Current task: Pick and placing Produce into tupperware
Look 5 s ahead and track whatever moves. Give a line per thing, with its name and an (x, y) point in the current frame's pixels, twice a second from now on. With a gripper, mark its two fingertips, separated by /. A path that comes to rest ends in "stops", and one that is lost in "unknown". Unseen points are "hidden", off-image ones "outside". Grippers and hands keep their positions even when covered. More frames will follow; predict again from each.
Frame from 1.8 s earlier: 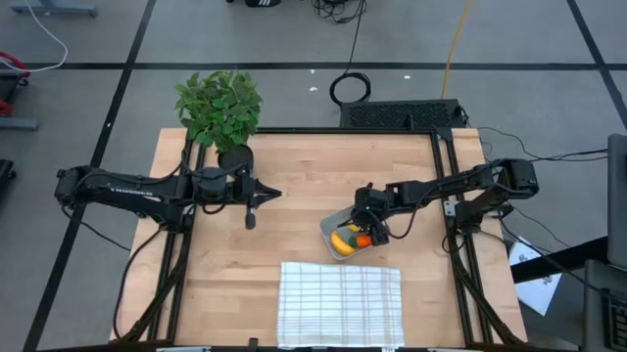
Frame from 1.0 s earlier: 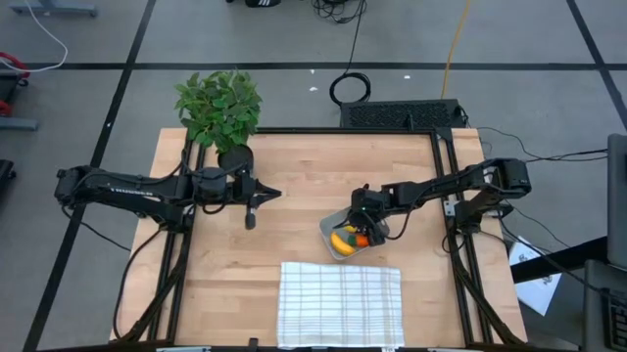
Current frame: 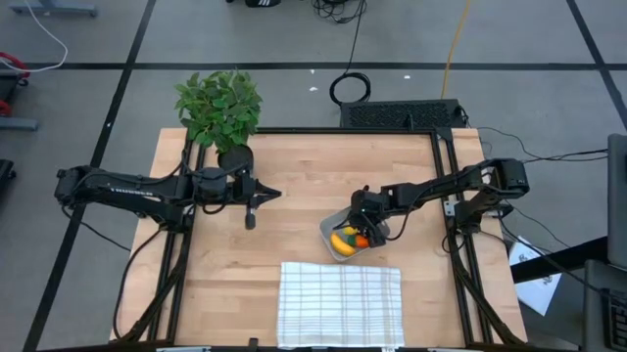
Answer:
robot's left gripper: (282, 193)/(282, 194) (282, 193)/(282, 194) (282, 193)/(282, 194) (282, 193)/(282, 195) (281, 193)/(282, 195) (281, 193)/(282, 195) (281, 193)/(282, 195) (281, 193)/(281, 195) (282, 193)/(282, 194) (298, 218)/(298, 220) (303, 232)/(303, 233)
robot's right gripper: (358, 231)/(354, 219) (357, 227)/(354, 214) (352, 225)/(350, 212) (348, 213)/(347, 205) (355, 182)/(355, 182) (358, 191)/(358, 191) (364, 201)/(364, 201) (366, 206)/(366, 206) (372, 194)/(372, 194) (388, 199)/(388, 199) (399, 210)/(399, 210)

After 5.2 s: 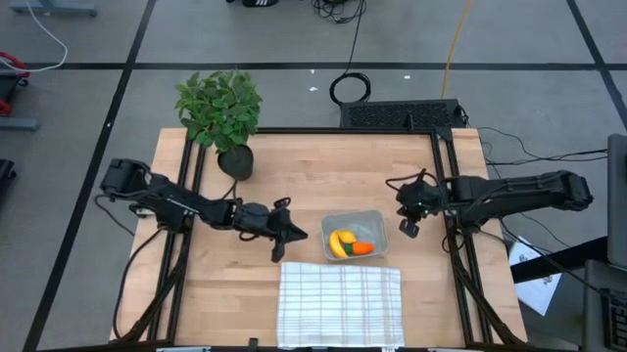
robot's left gripper: (307, 236)/(307, 237) (313, 238)/(314, 240) (315, 235)/(315, 236) (320, 231)/(320, 233) (320, 226)/(320, 227) (319, 220)/(320, 222) (319, 221)/(319, 222) (319, 224)/(319, 225) (317, 218)/(317, 220) (316, 219)/(316, 220) (310, 217)/(310, 219)
robot's right gripper: (397, 211)/(397, 211) (395, 212)/(395, 212) (389, 221)/(389, 221) (385, 222)/(385, 222) (381, 225)/(381, 225) (377, 227)/(377, 227) (377, 227)/(377, 227) (379, 226)/(379, 226) (379, 225)/(379, 225) (381, 224)/(381, 224) (385, 216)/(385, 216)

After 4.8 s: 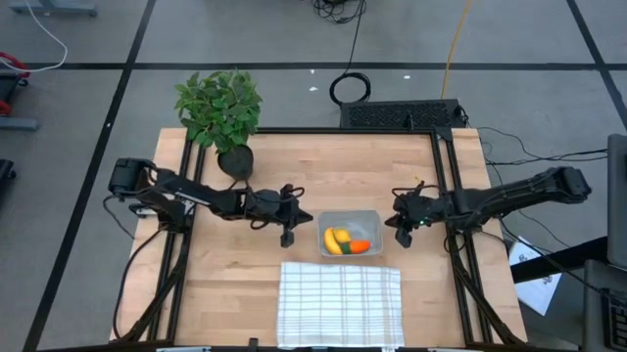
robot's left gripper: (314, 218)/(314, 219) (304, 216)/(304, 218) (280, 204)/(281, 206) (264, 202)/(264, 204) (254, 199)/(254, 201) (250, 206)/(249, 208) stops
robot's right gripper: (385, 222)/(385, 222) (387, 209)/(387, 209) (390, 202)/(390, 202) (398, 193)/(398, 193) (400, 192)/(400, 192) (397, 197)/(397, 197) (399, 197)/(399, 197) (398, 198)/(398, 198) (398, 205)/(398, 205) stops

